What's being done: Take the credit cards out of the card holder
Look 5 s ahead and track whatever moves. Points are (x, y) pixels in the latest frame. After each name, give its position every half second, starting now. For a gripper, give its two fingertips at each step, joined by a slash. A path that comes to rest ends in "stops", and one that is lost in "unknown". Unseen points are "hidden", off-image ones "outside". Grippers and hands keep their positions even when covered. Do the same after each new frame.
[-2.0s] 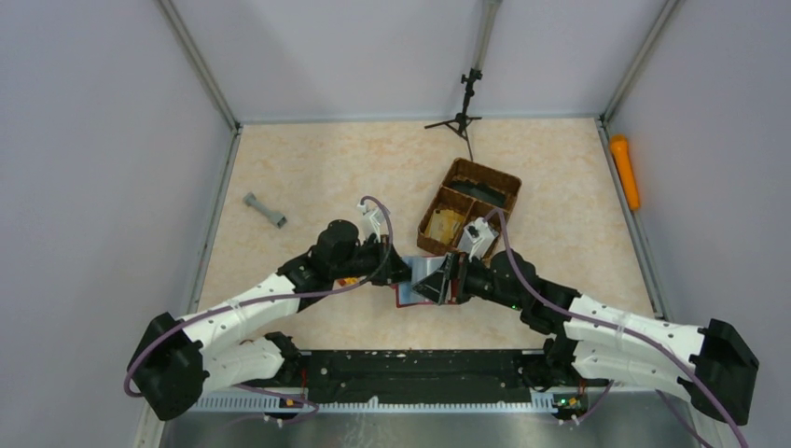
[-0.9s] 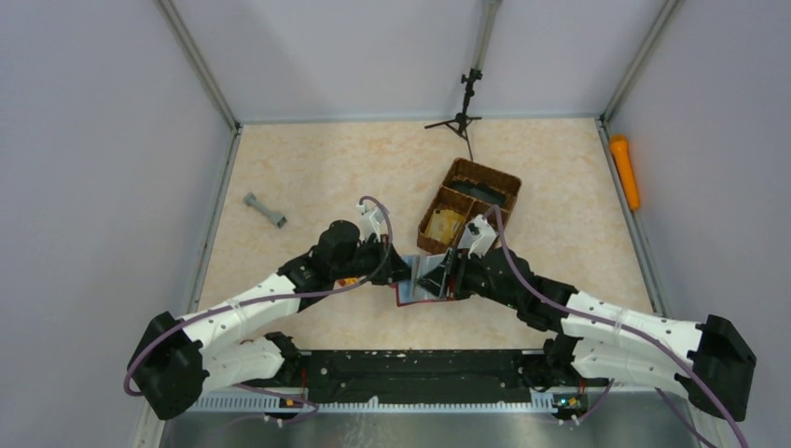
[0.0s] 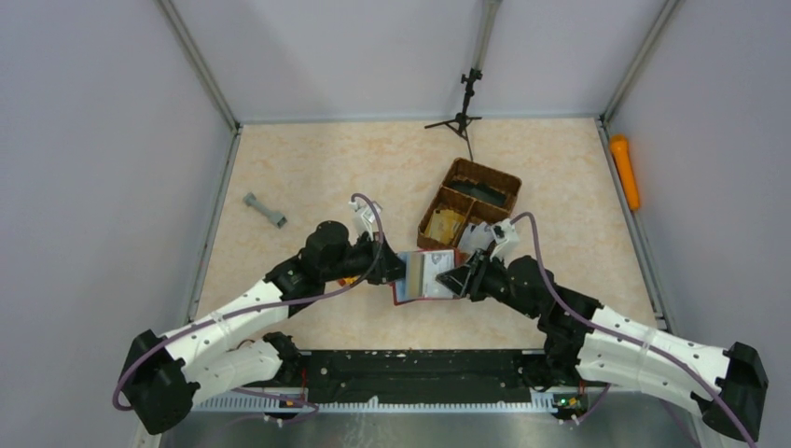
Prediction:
red card holder: (426, 276) (436, 275) (440, 276) (439, 280) (436, 281) (438, 280) (439, 277) (442, 276) (441, 274) (426, 268) (396, 256)
gold card with black stripe: (418, 275) (429, 275) (429, 276) (426, 281) (423, 281) (425, 280) (427, 277) (429, 277) (430, 275) (445, 265) (462, 243)
silver printed card: (440, 274) (451, 272) (454, 273) (452, 276) (450, 277) (451, 276) (453, 273) (460, 271) (458, 269) (444, 262) (409, 249)
robot's left gripper: (415, 271)/(415, 271) (411, 269)/(417, 269) (415, 271)/(421, 271) (418, 275)/(419, 275) (415, 276)/(416, 276) (419, 275)/(420, 275) (422, 272)/(423, 272) (421, 271)/(421, 272) (420, 271)/(420, 271) (409, 265)/(409, 265) (382, 254)/(382, 254)
robot's right gripper: (439, 275)/(445, 275) (454, 273)/(455, 273) (456, 273)/(457, 273) (456, 276)/(456, 276) (460, 270)/(478, 270) (438, 277)/(448, 274) (433, 282)/(441, 280) (442, 279)/(442, 278) (442, 276)/(442, 276) (456, 268)/(456, 268) (470, 248)/(470, 248)

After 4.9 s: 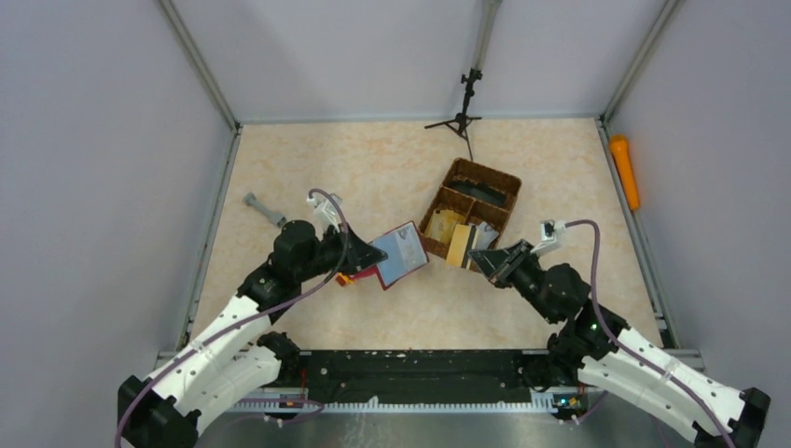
red card holder: (398, 255) (383, 264) (382, 265) (387, 265) (403, 264) (418, 266) (424, 267) (434, 262) (429, 260) (424, 266) (422, 265)
gold card with black stripe: (462, 245) (461, 225) (452, 221) (447, 223) stops
silver printed card: (410, 248) (394, 257) (393, 259) (399, 259) (417, 257) (433, 260) (440, 262) (448, 259) (443, 258) (439, 262) (438, 261)
robot's left gripper: (385, 253)/(385, 253) (371, 262)/(371, 262) (370, 263)/(370, 263) (372, 265)/(372, 265) (387, 261)/(387, 261) (398, 263)/(398, 263) (395, 262)/(397, 262) (380, 259)/(389, 260) (416, 265)/(419, 265) (423, 261)/(425, 261) (428, 262)/(428, 262)
robot's right gripper: (470, 250)/(470, 250) (467, 228)/(467, 228) (451, 217)/(451, 217) (445, 210)/(452, 214) (439, 228)/(458, 227) (445, 267)/(450, 262) (448, 266)/(448, 266) (455, 263)/(455, 263) (450, 261)/(450, 261) stops

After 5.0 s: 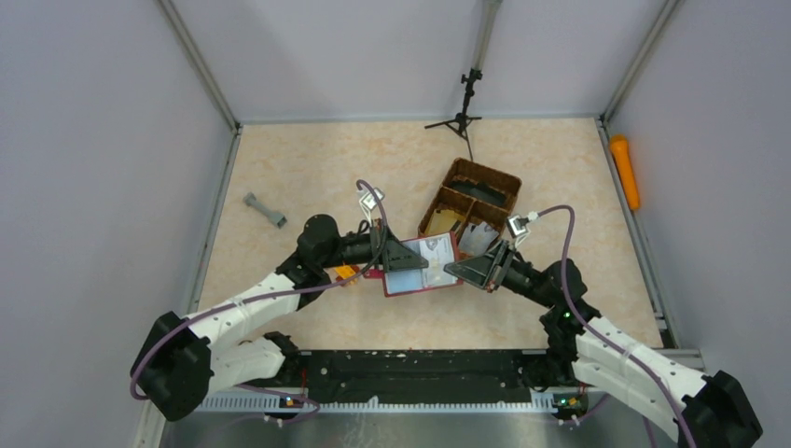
red card holder: (421, 265) (428, 264) (431, 264) (452, 252) (498, 231) (546, 218) (573, 210) (572, 209) (529, 221) (483, 234) (454, 246)
silver printed card: (438, 261) (438, 262) (431, 263) (424, 264) (426, 255) (440, 233) (472, 210) (480, 229) hidden hidden (480, 239)
robot's left gripper: (428, 262)/(428, 262) (424, 264)/(424, 264) (421, 266)/(421, 266) (416, 266)/(416, 266) (417, 262)/(417, 262) (435, 237)/(435, 237) (467, 213)/(467, 213) (477, 229)/(477, 229) (462, 237)/(474, 237) (420, 246)/(441, 251) (407, 258)/(419, 265)
robot's right gripper: (447, 265)/(447, 265) (448, 265)/(448, 265) (449, 266)/(449, 266) (460, 261)/(460, 261) (502, 235)/(502, 235) (549, 224)/(549, 224) (575, 219)/(575, 219) (573, 218)/(573, 218) (549, 222)/(549, 222) (496, 237)/(496, 237) (464, 252)/(464, 252)

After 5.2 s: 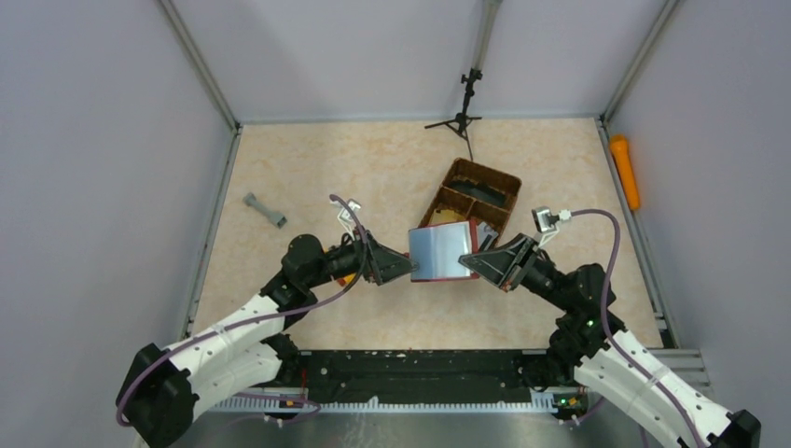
red card holder: (444, 251) (442, 253) (441, 256) (440, 260) (443, 273) (443, 299) (437, 309) stops
robot's left gripper: (408, 257)/(418, 263) (417, 258)/(418, 259) (417, 260)/(418, 260) (418, 261)/(418, 261) (412, 274)/(412, 274) (406, 309)/(406, 309) (414, 310)/(414, 310) (415, 309)/(415, 309) (404, 304)/(405, 304) (409, 298)/(410, 298) (417, 301)/(418, 301)
robot's right gripper: (461, 255)/(461, 255) (458, 258)/(458, 258) (453, 259)/(453, 259) (458, 258)/(458, 258) (461, 274)/(461, 274) (459, 304)/(459, 304) (439, 305)/(451, 303) (425, 318)/(439, 313) (433, 309)/(437, 308) (441, 308)/(441, 308) (438, 292)/(438, 292)

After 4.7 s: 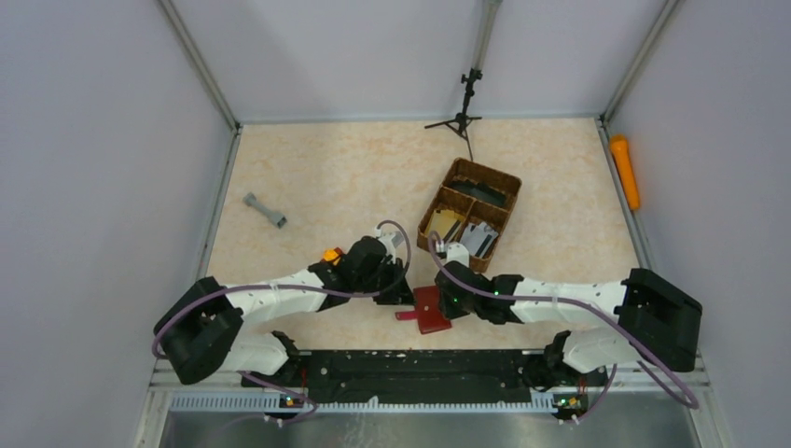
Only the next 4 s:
robot's left gripper: (415, 301)/(416, 301) (417, 301)/(418, 301) (416, 300)/(418, 300) (416, 298)/(417, 298) (372, 249)/(380, 249) (292, 222)/(330, 213) (248, 234)/(279, 216) (264, 222)/(297, 212) (270, 219)/(302, 213)
robot's right gripper: (440, 306)/(440, 306) (438, 287)/(438, 287) (436, 288)/(436, 288) (448, 313)/(448, 313) (470, 270)/(470, 270) (516, 215)/(553, 220) (558, 209)/(592, 222) (548, 220)/(577, 229) (544, 214)/(570, 220)

